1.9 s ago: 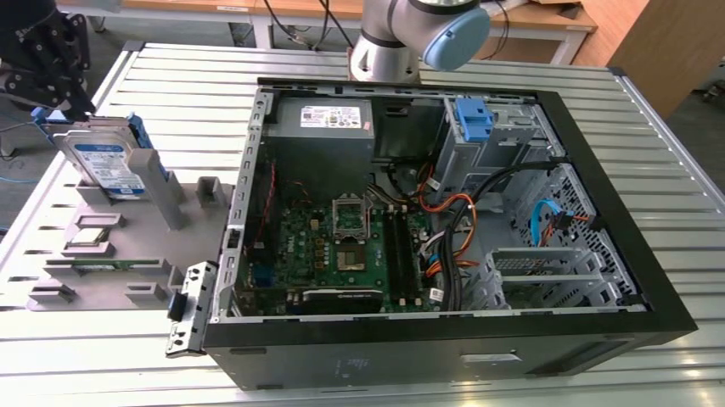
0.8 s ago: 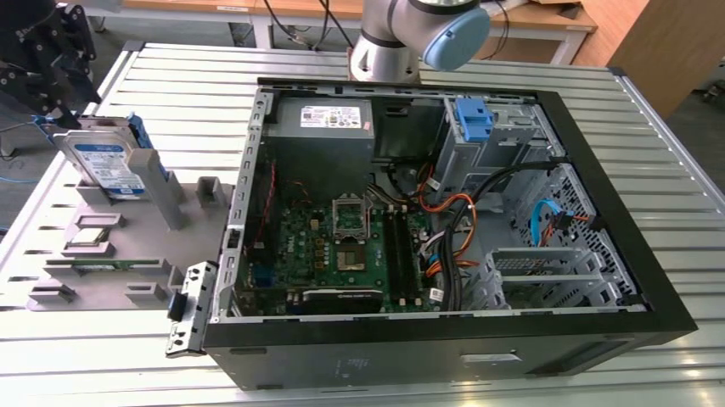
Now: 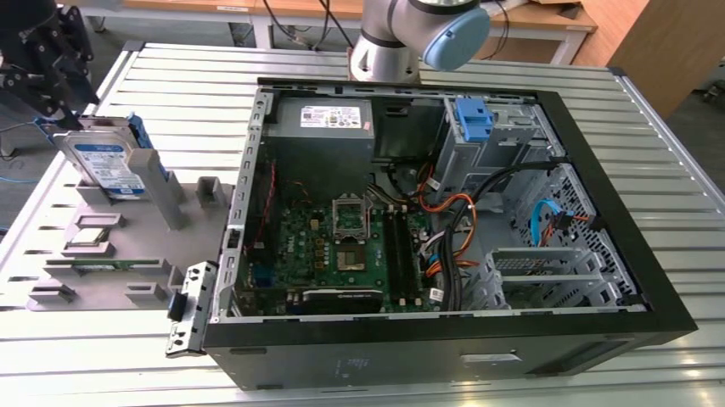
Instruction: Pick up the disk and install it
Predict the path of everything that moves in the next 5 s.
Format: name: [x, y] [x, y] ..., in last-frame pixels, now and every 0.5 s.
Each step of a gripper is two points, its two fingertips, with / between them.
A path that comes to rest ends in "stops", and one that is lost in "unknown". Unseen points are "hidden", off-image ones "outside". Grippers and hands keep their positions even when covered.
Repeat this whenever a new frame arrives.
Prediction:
gripper: [91, 113]/[75, 139] [92, 116]/[77, 142] [93, 121]/[79, 146] [94, 123]/[80, 148] [95, 122]/[82, 148] [96, 122]/[83, 147] [98, 124]/[86, 149] [100, 127]/[88, 152] [102, 129]/[90, 154] stops

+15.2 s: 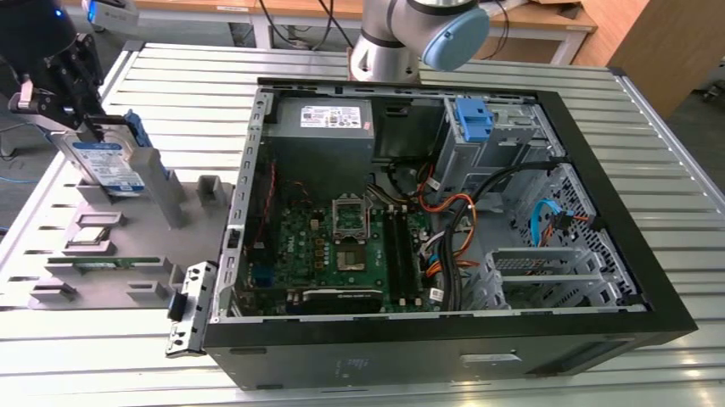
hard disk in blue caddy: [111, 156] [110, 155] [109, 153] [108, 151] [107, 149] [107, 148] [106, 147] [105, 145] stops
gripper: [103, 135]/[95, 149] [102, 134]/[95, 148] [101, 132]/[93, 146] [99, 130]/[92, 144] [98, 128]/[91, 142] [97, 127]/[90, 141] [96, 125]/[89, 140] [95, 123]/[87, 138] [94, 121]/[86, 136] stops

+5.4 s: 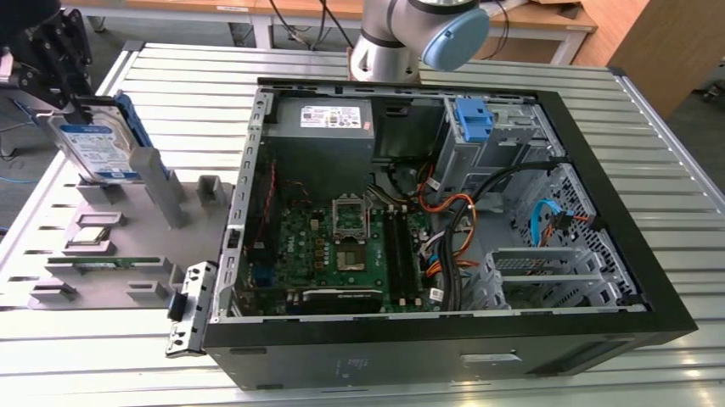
hard disk in blue caddy: [102, 140] [101, 139] [101, 138] [99, 136] [97, 134] [96, 132] [95, 129] [93, 126] [92, 123] [90, 120] [88, 116]
gripper: [92, 118]/[84, 132] [91, 117]/[83, 131] [90, 115]/[82, 129] [88, 112]/[80, 127] [87, 110]/[78, 125] [85, 108]/[77, 122] [84, 106]/[75, 120] [82, 103]/[73, 117] [80, 99]/[71, 114] [77, 95]/[68, 109] [74, 90]/[64, 104]

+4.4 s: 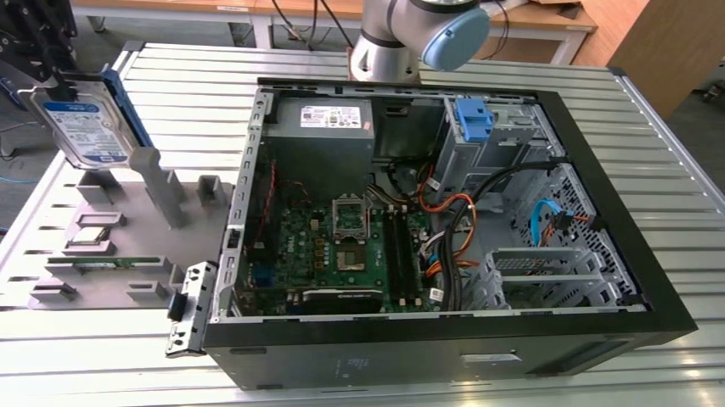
hard disk in blue caddy: [91, 121] [88, 117] [86, 113] [83, 110] [81, 108] [80, 105] [78, 103] [77, 100] [75, 97] stops
gripper: [77, 96]/[68, 110] [74, 91]/[65, 105] [71, 86]/[62, 100] [68, 81]/[58, 95] [64, 76]/[55, 90] [64, 74]/[54, 89] [64, 74]/[54, 89] [62, 71]/[52, 86] [59, 67]/[49, 82] [56, 62]/[46, 77] [55, 61]/[44, 75]

